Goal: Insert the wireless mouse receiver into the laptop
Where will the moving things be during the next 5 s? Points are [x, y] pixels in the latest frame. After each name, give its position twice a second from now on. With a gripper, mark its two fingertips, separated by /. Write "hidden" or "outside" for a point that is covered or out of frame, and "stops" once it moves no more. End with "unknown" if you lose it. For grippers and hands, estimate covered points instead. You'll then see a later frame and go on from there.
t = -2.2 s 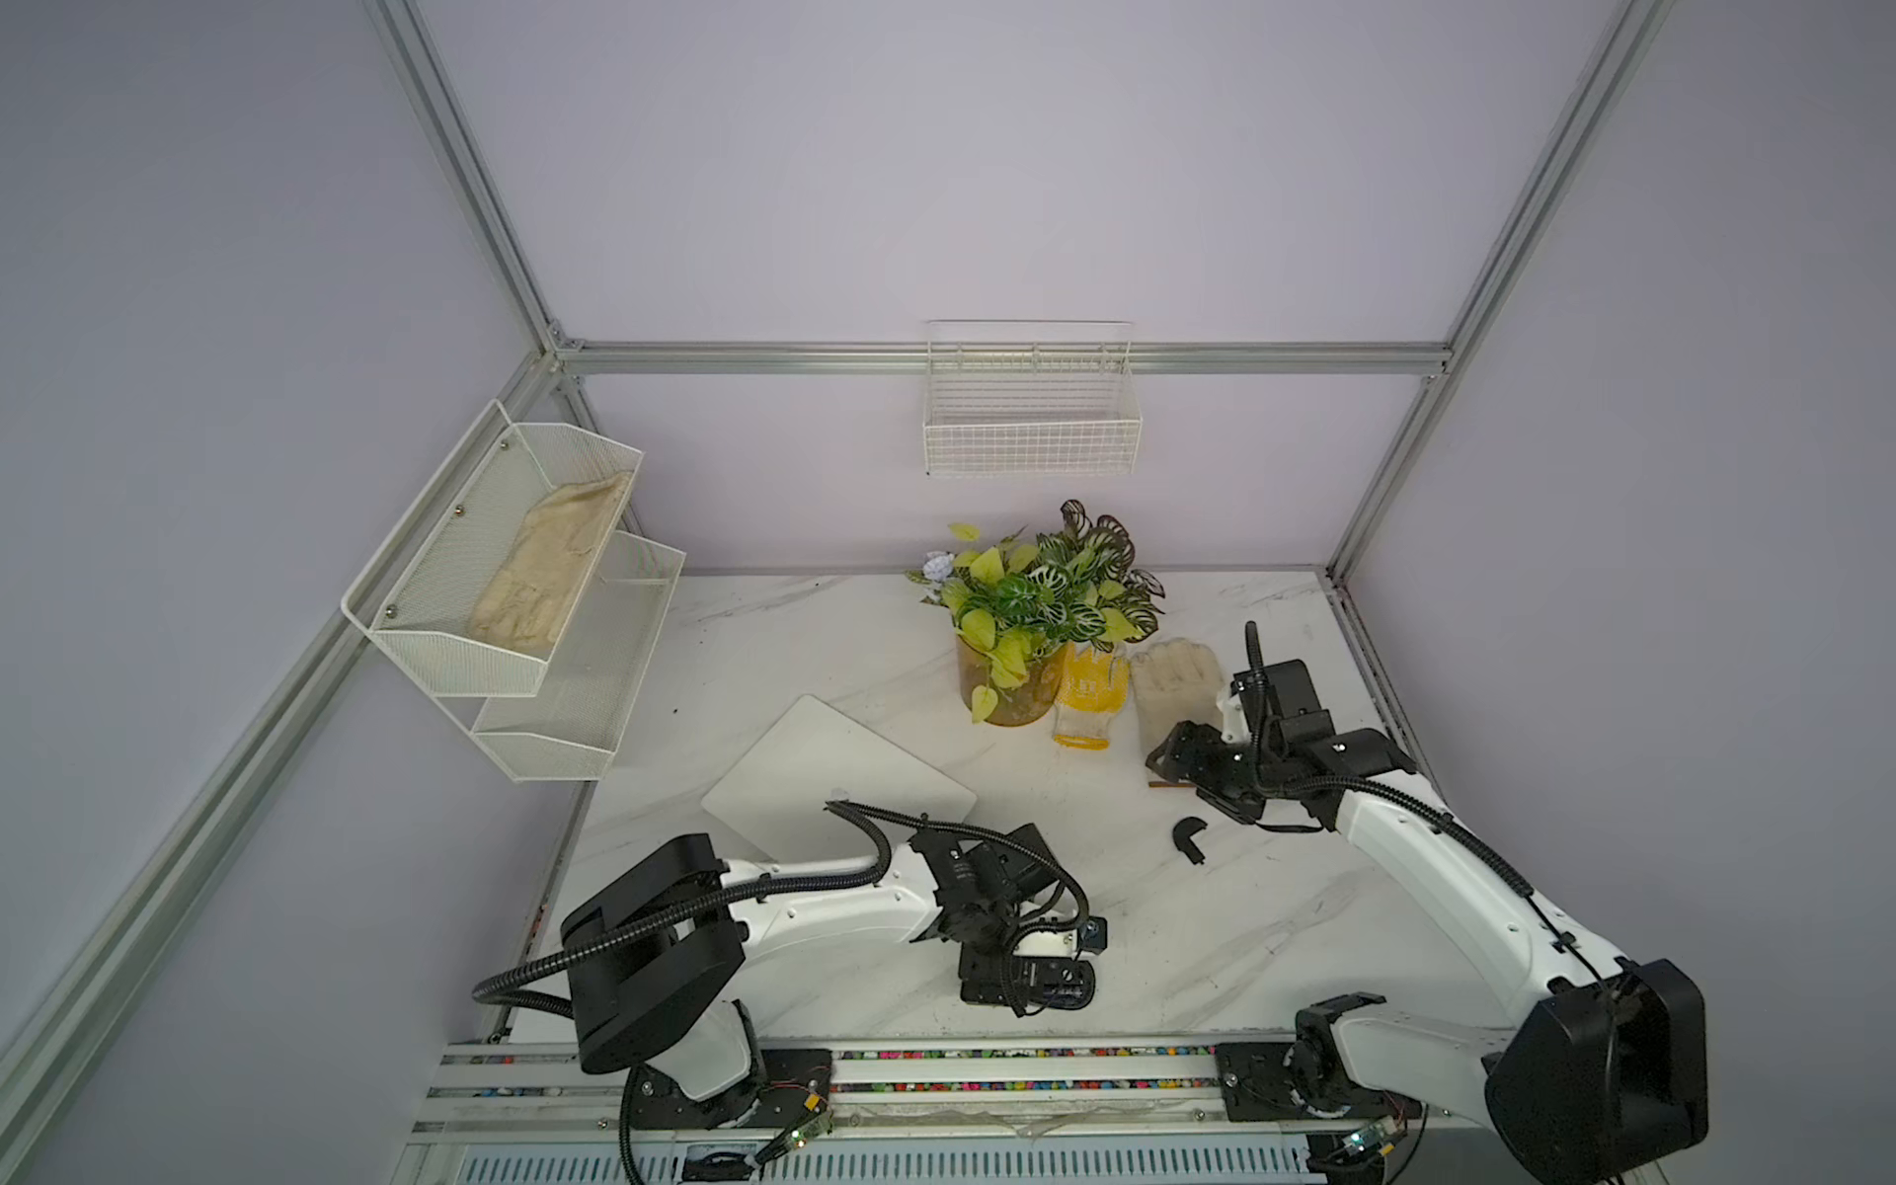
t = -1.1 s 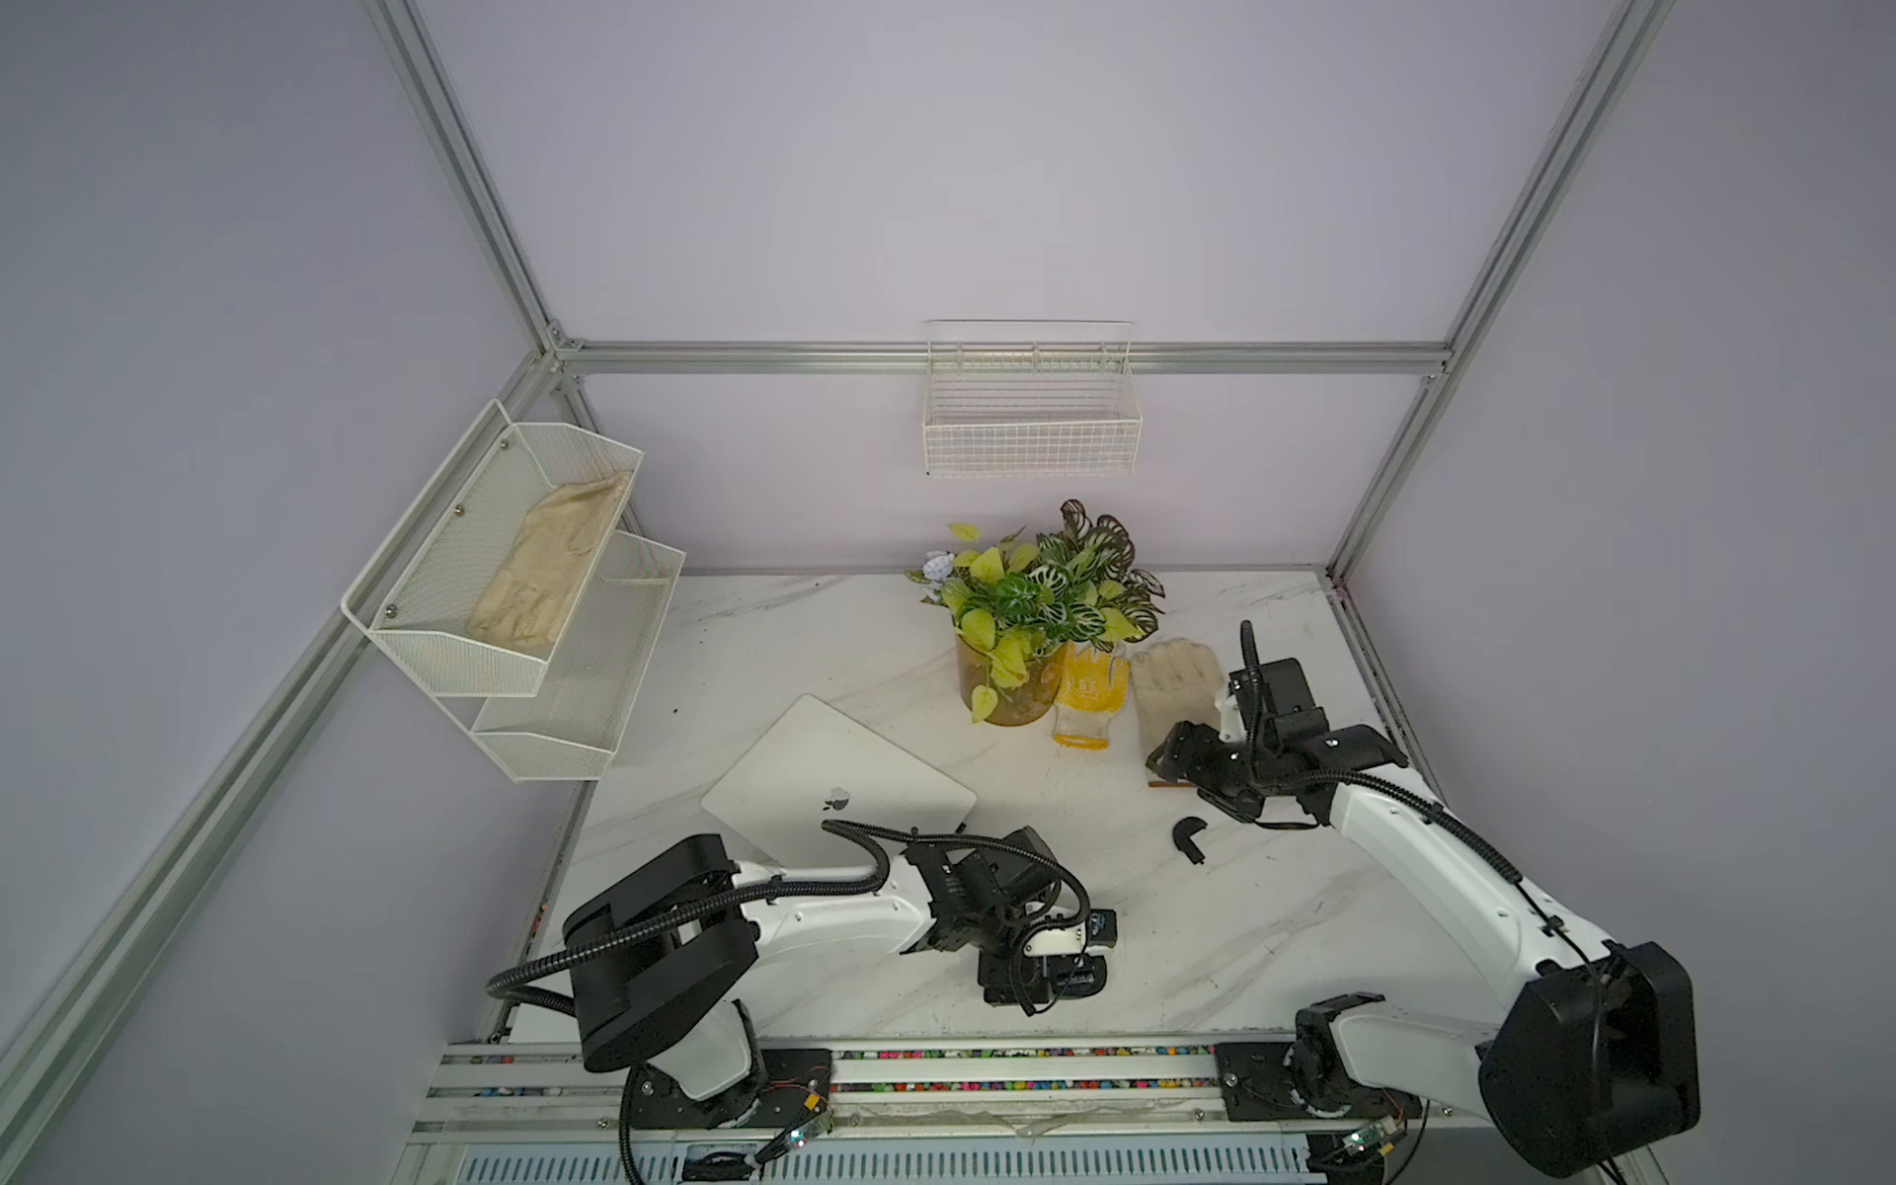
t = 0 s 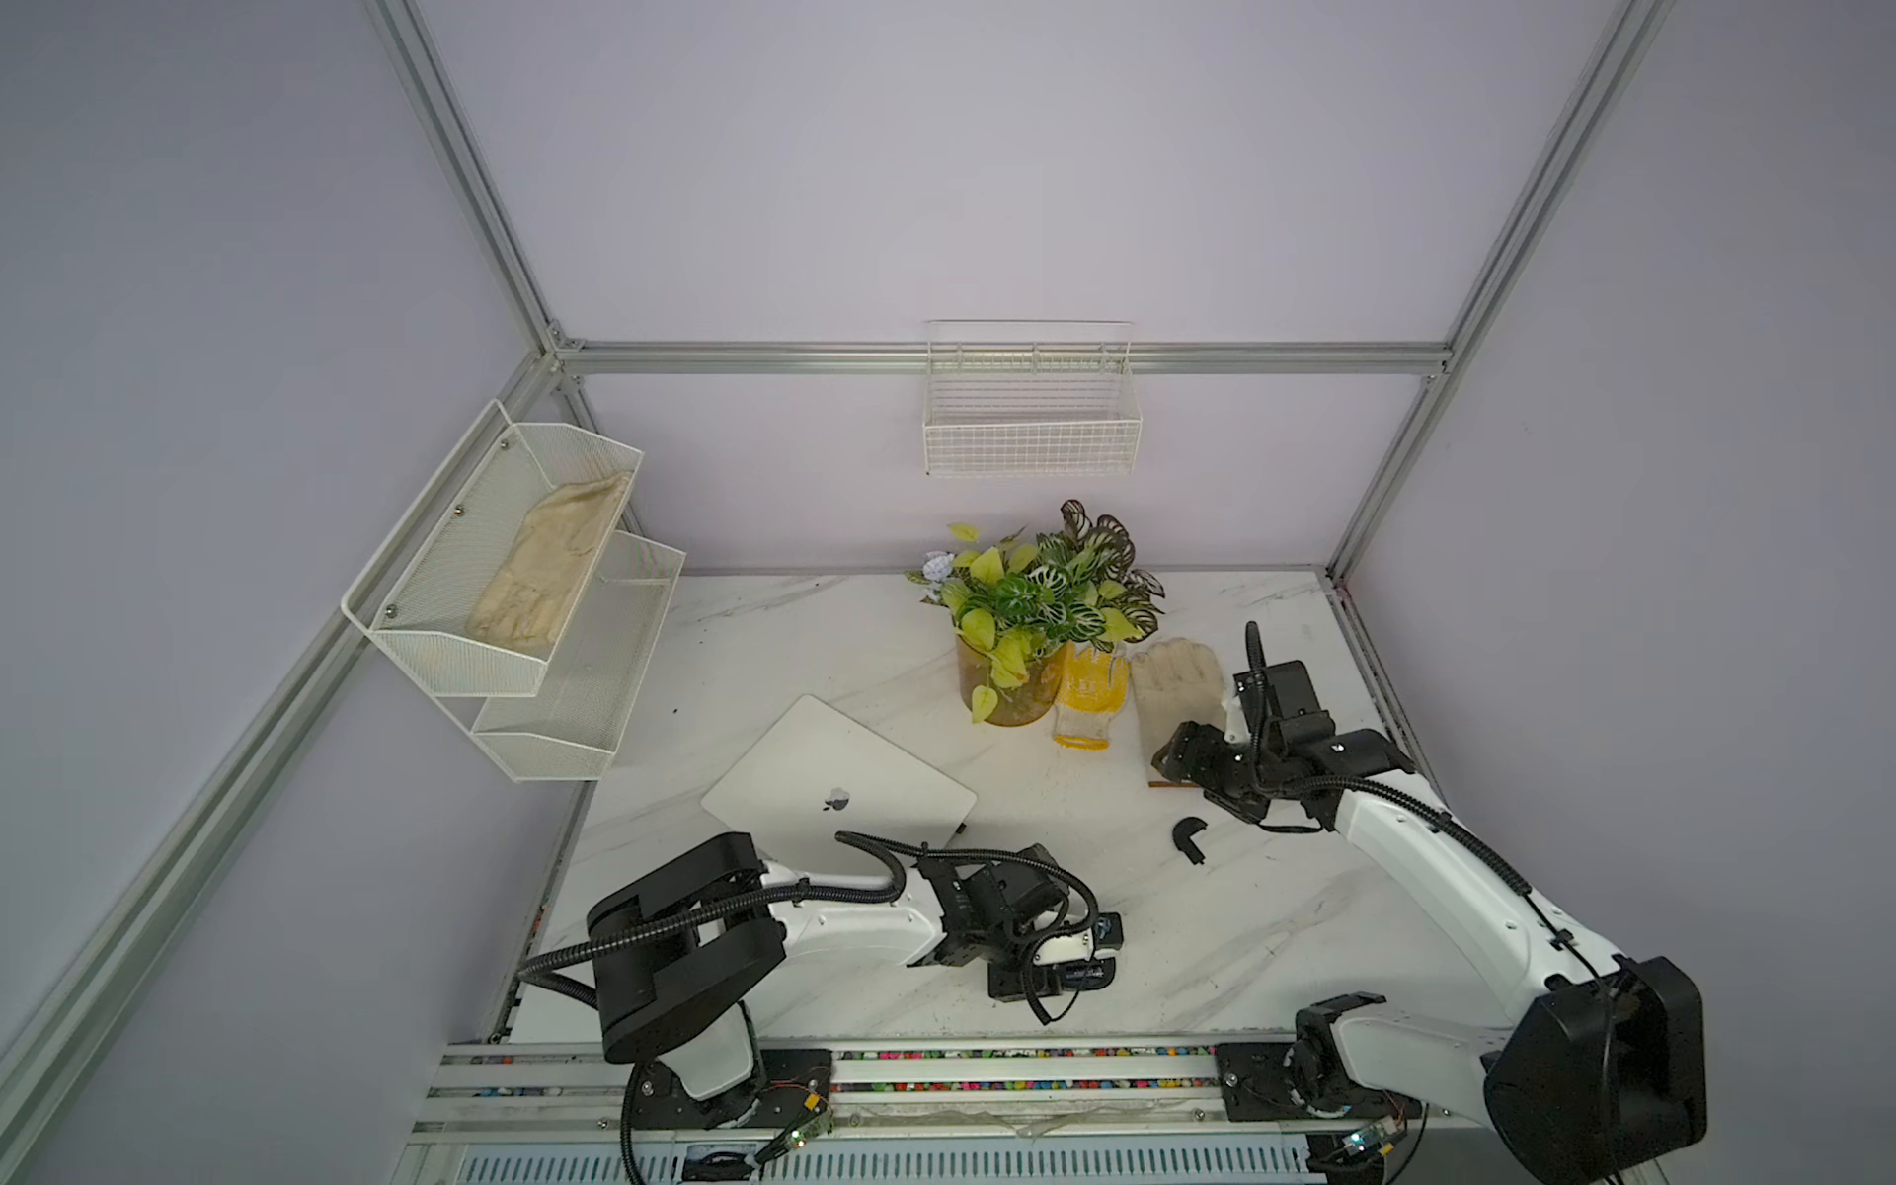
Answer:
black wireless mouse: [1078, 969] [1060, 958] [1060, 947] [1061, 941] [1062, 936] [1053, 896] [1033, 843] stops
black battery cover: [1188, 838] [1188, 838] [1188, 838] [1192, 837] [1190, 829] [1166, 790] [1117, 757] [1078, 791] [1060, 810] stops
robot's left gripper: [1053, 941]/[1056, 990] [1036, 930]/[1040, 979] [1034, 917]/[1039, 966] [1035, 913]/[1040, 962] [1034, 910]/[1039, 959] [1041, 867]/[1053, 916] [996, 818]/[1013, 863] stops
robot's right gripper: [1156, 759]/[1206, 788] [1165, 794]/[1211, 813] [1156, 815]/[1189, 826] [1161, 820]/[1186, 830] [1171, 819]/[1178, 821] [1155, 763]/[1160, 765] [1114, 745]/[1116, 747] [1092, 784]/[1092, 786] [1072, 803]/[1073, 805] stops

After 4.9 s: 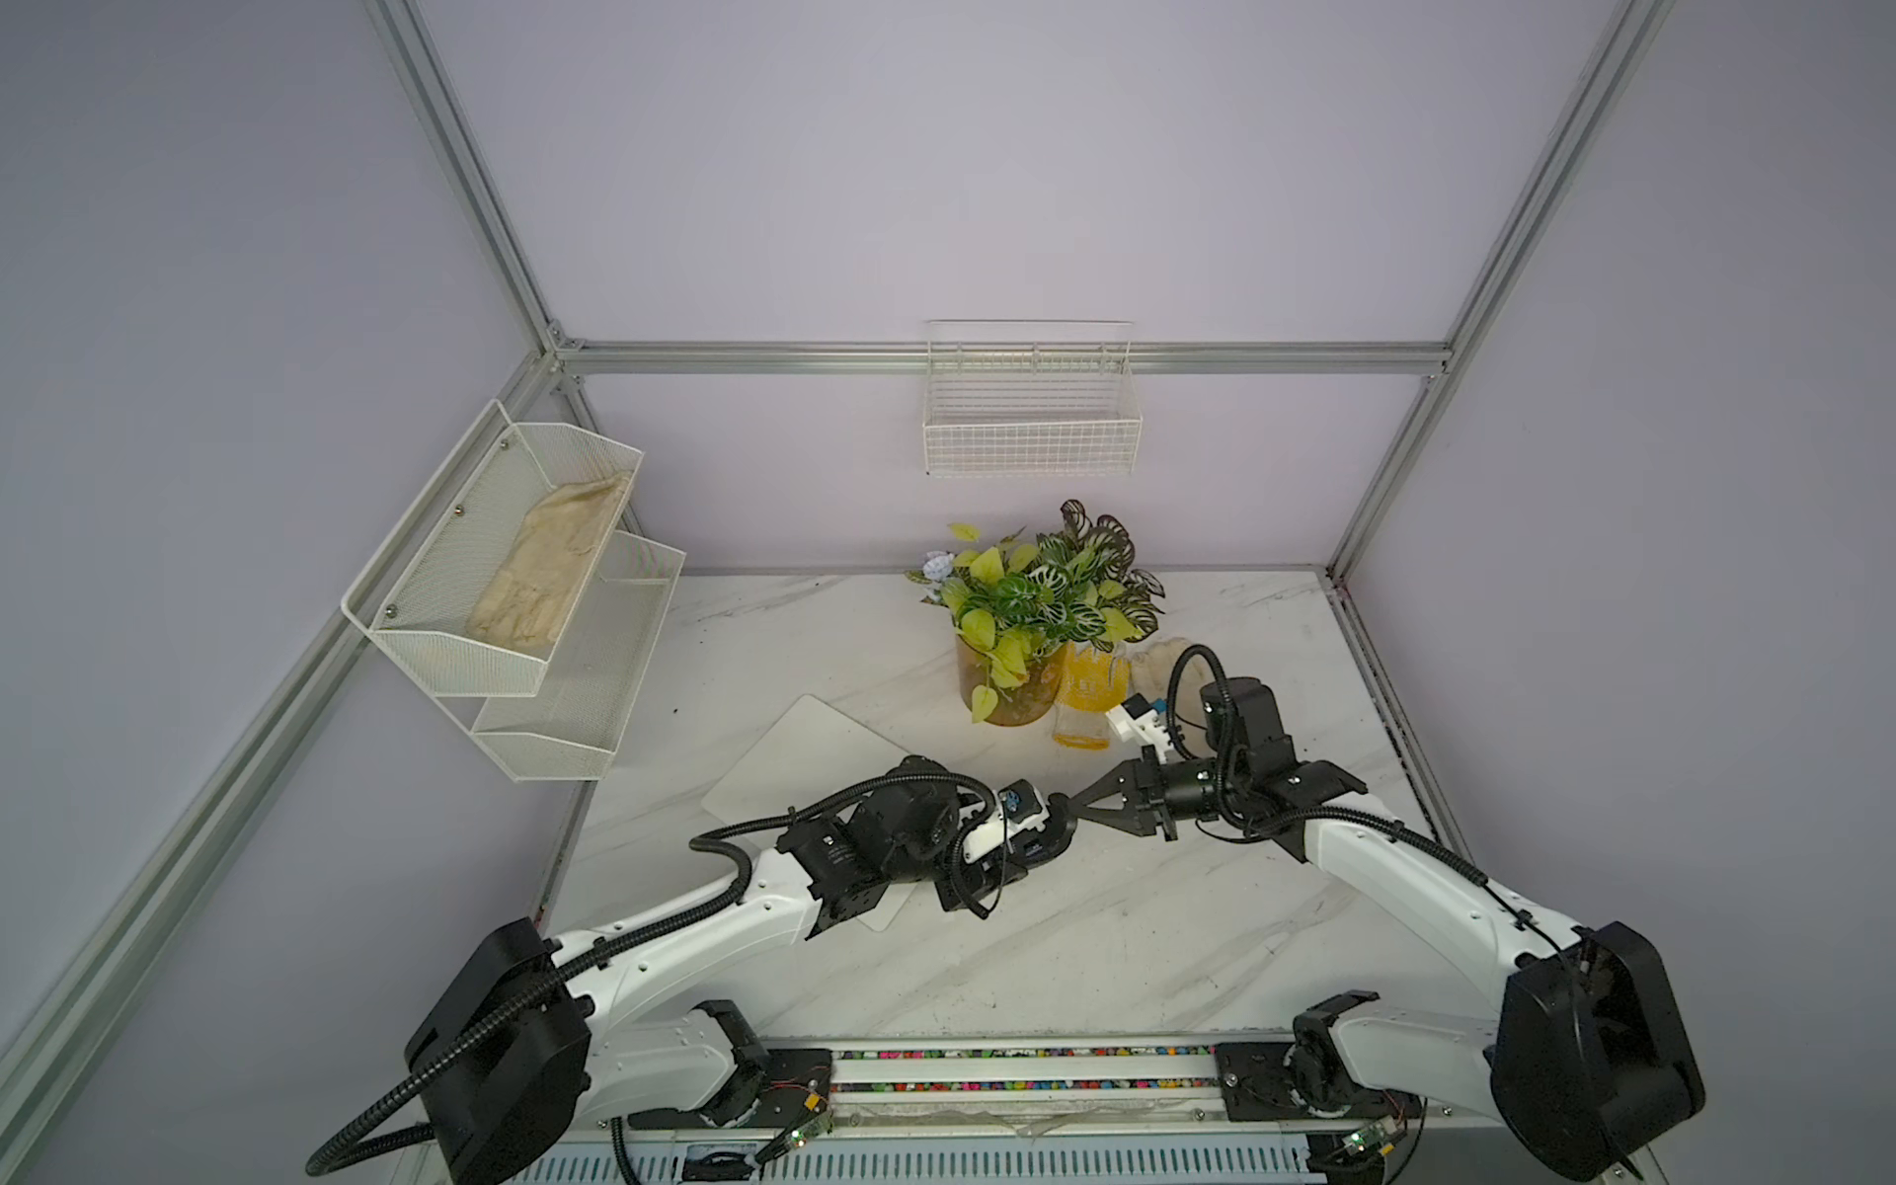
black wireless mouse: [1037, 838] [1040, 835] [1040, 835] [1043, 824] [1046, 817] [1046, 815] [1046, 812] stops
robot's left gripper: [1007, 827]/[1024, 871] [1011, 821]/[1028, 865] [1011, 821]/[1028, 865] [1015, 809]/[1032, 853] [1016, 804]/[1034, 849] [1013, 799]/[1031, 844] [1015, 792]/[1034, 836] stops
robot's right gripper: [1071, 806]/[1073, 809] [1073, 808]/[1077, 815] [1073, 781]/[1087, 796] [1057, 808]/[1091, 823] [1044, 821]/[1081, 833] [1044, 815]/[1080, 827] [1045, 811]/[1084, 822] [1048, 807]/[1088, 817] [1044, 794]/[1085, 807] [1042, 786]/[1083, 799] [1096, 742]/[1109, 744]

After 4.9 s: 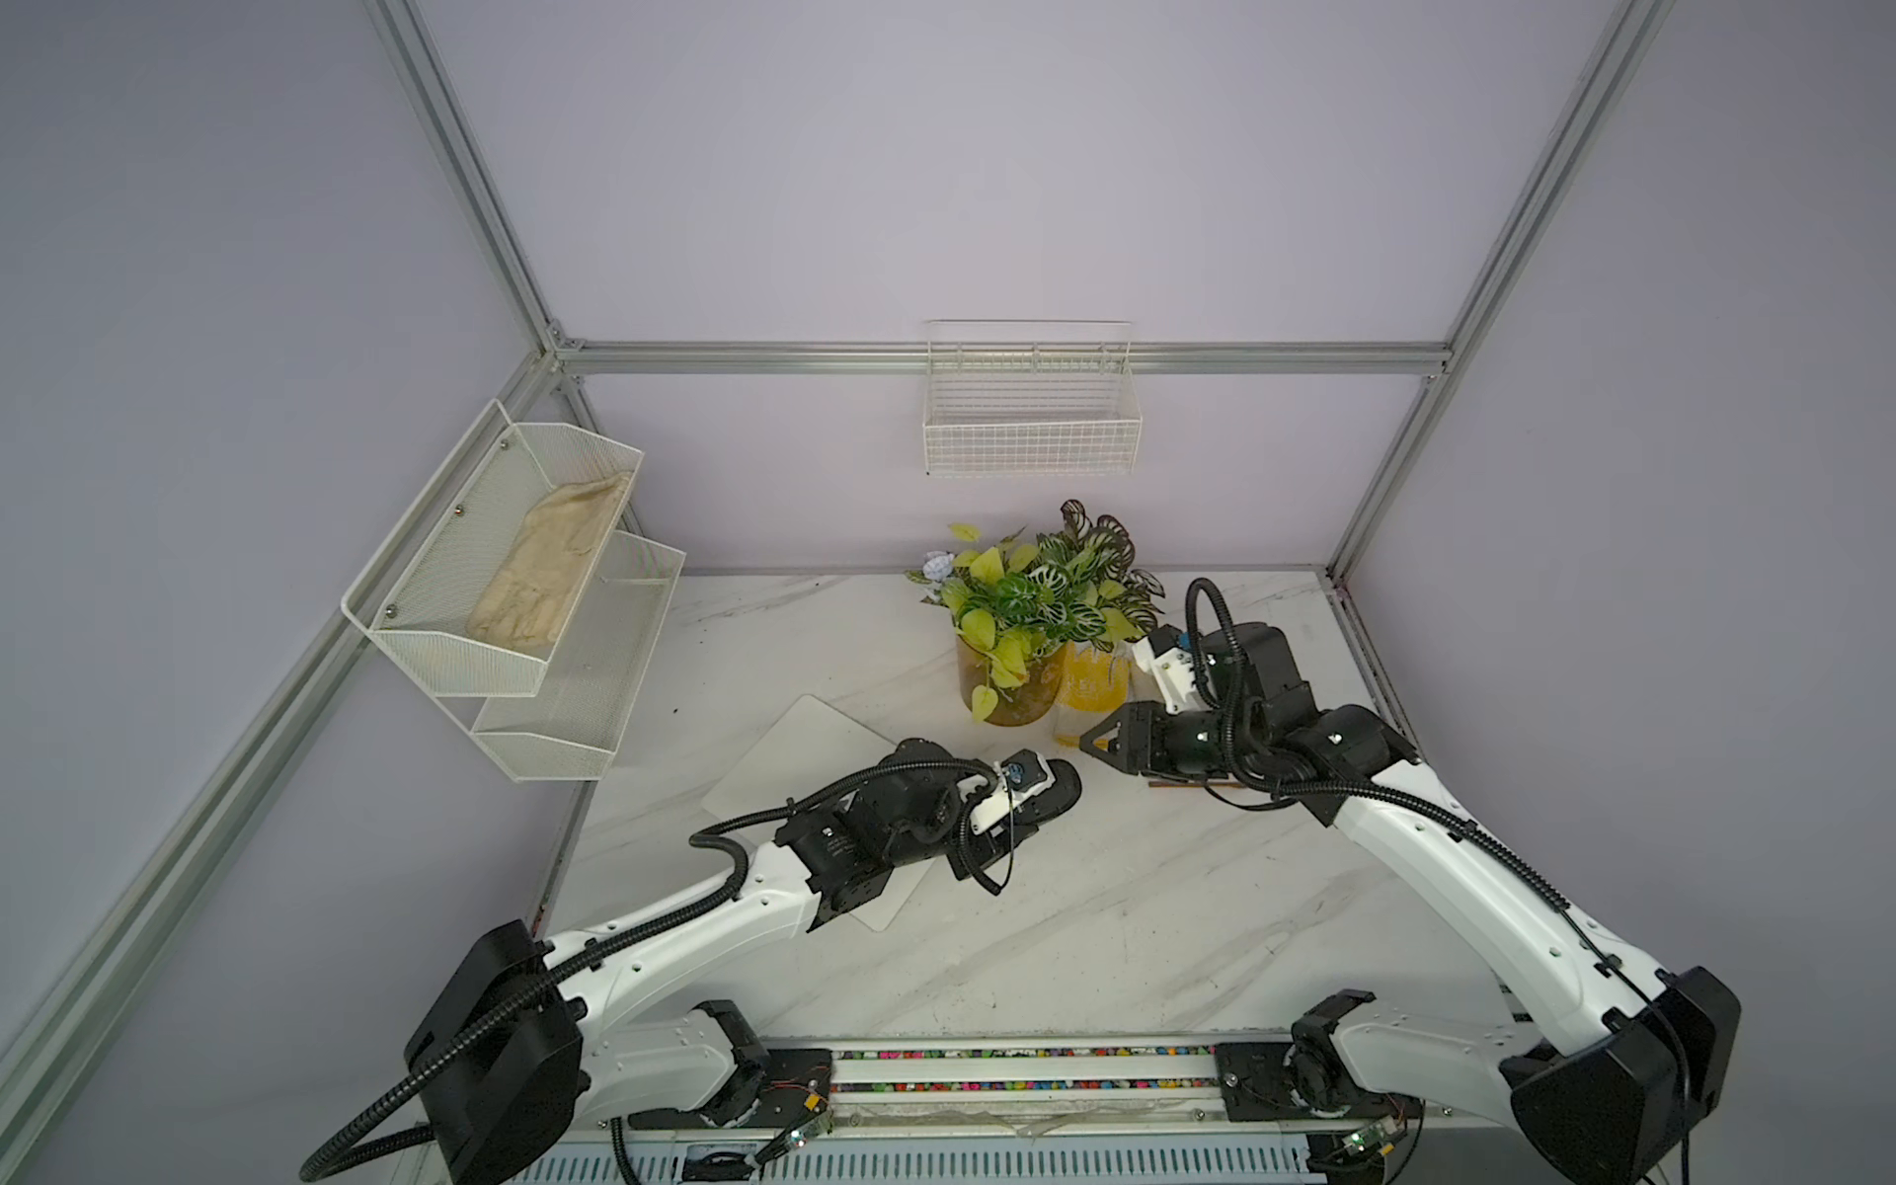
black wireless mouse: [1046, 797] [1046, 797] [1048, 799] [1050, 795] [1052, 795] [1052, 790] [1052, 781] [1059, 784] [1058, 772] [1055, 756] [1045, 821]
robot's left gripper: [1013, 783]/[1033, 827] [1013, 783]/[1034, 827] [1012, 787]/[1032, 830] [1017, 781]/[1038, 824] [1020, 778]/[1041, 820] [1021, 776]/[1043, 818] [1028, 765]/[1051, 806] [1041, 770]/[1064, 811] [1041, 768]/[1066, 808] [998, 742]/[1050, 812] [901, 754]/[950, 807]
robot's right gripper: [1080, 743]/[1108, 750] [1099, 742]/[1102, 742] [1066, 780]/[1069, 781] [1076, 759]/[1079, 760] [1090, 758]/[1093, 759] [1070, 778]/[1077, 780] [1080, 751]/[1123, 775] [1059, 762]/[1081, 781] [1059, 762]/[1072, 773] [1065, 734]/[1086, 735] [1004, 828]/[1022, 805]

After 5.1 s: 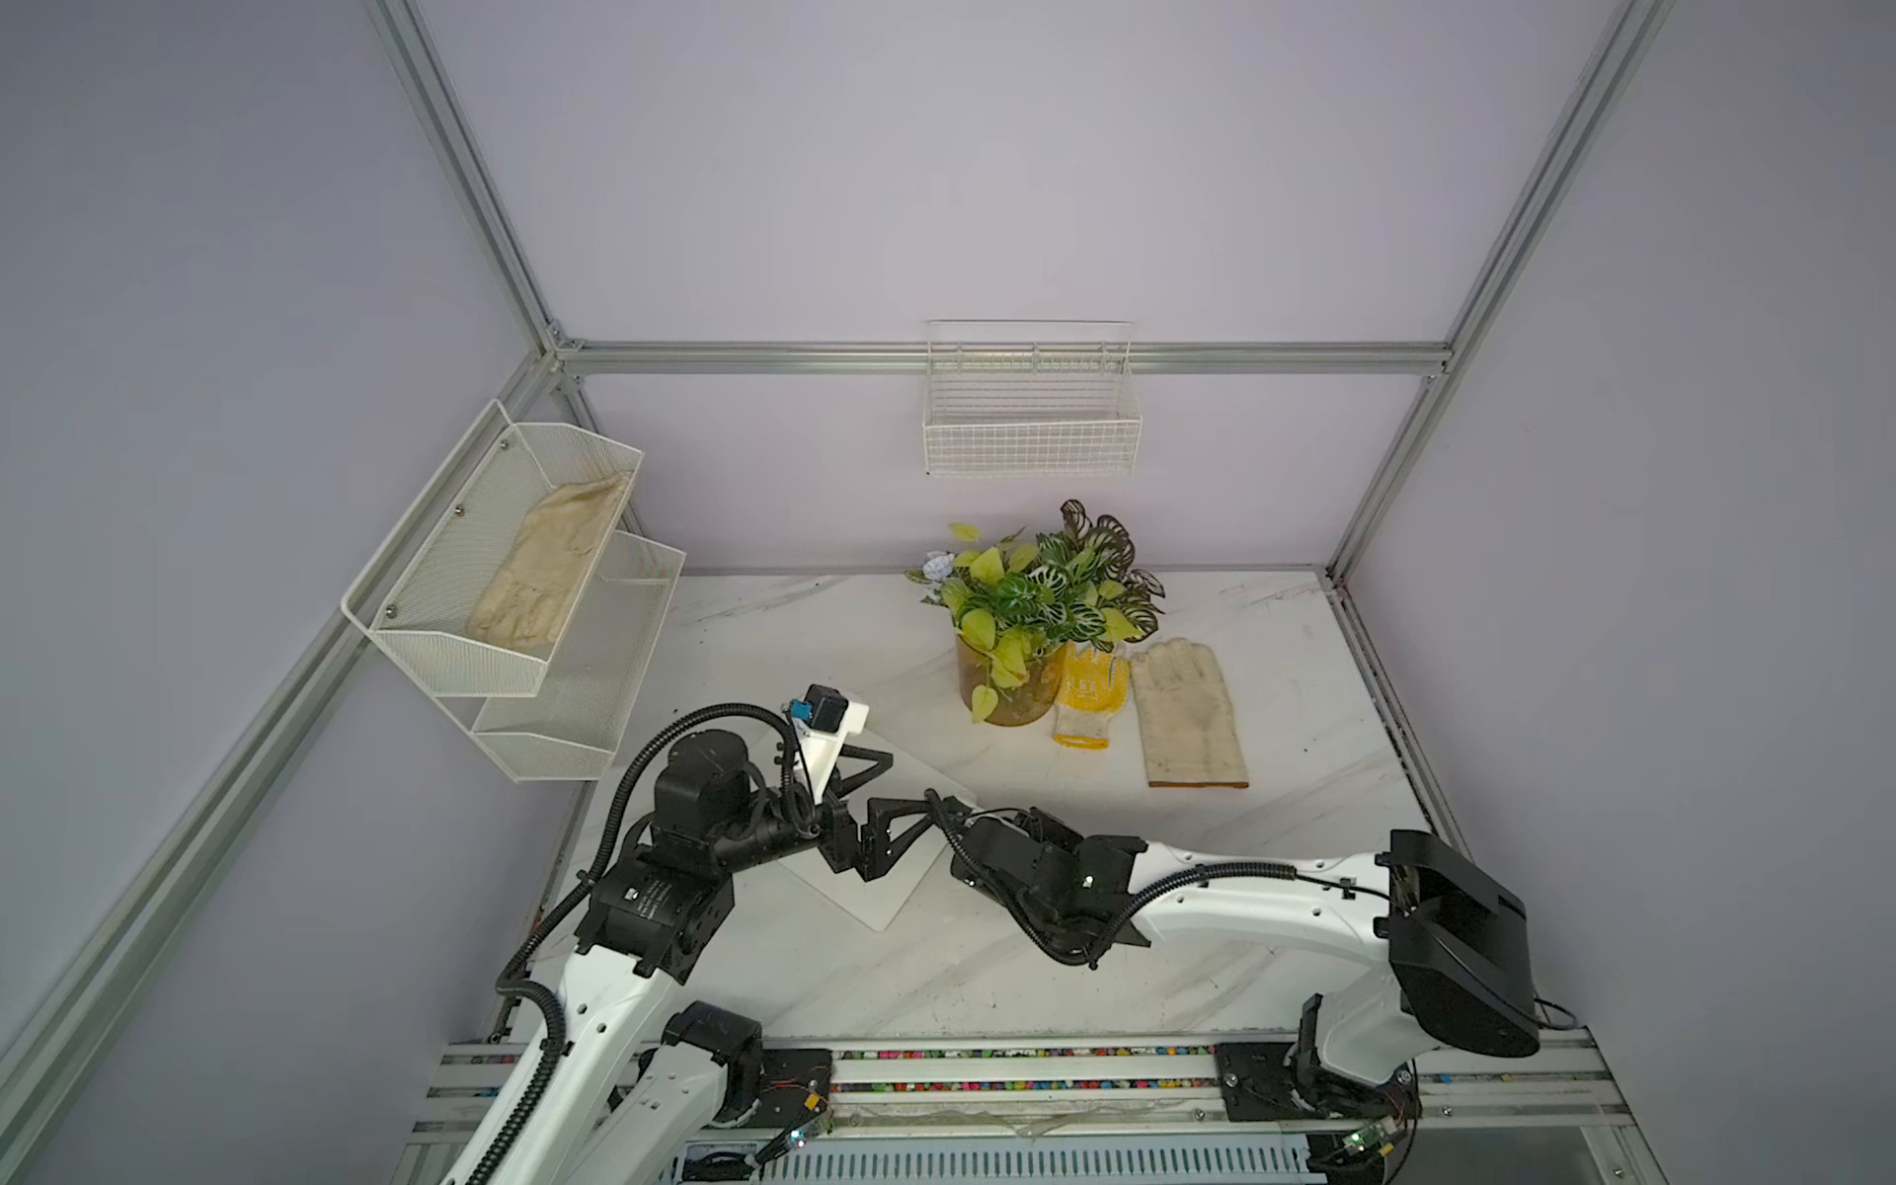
robot's left gripper: [893, 759]/[938, 805] [880, 769]/[920, 805] [875, 769]/[917, 805] [863, 764]/[911, 797] [794, 744]/[868, 758] [788, 747]/[864, 758] [792, 747]/[866, 759] [793, 745]/[867, 755] [728, 682]/[812, 679] [695, 727]/[770, 715] [717, 724]/[791, 717]
robot's right gripper: [1007, 842]/[1022, 818] [1018, 876]/[1030, 848] [1021, 900]/[1041, 855] [1002, 919]/[1044, 851] [1025, 891]/[1102, 883] [1006, 868]/[1079, 880] [1020, 852]/[1069, 853] [1024, 858]/[1088, 848] [1143, 656]/[1220, 666] [1190, 716]/[1259, 721] [1190, 704]/[1255, 706]

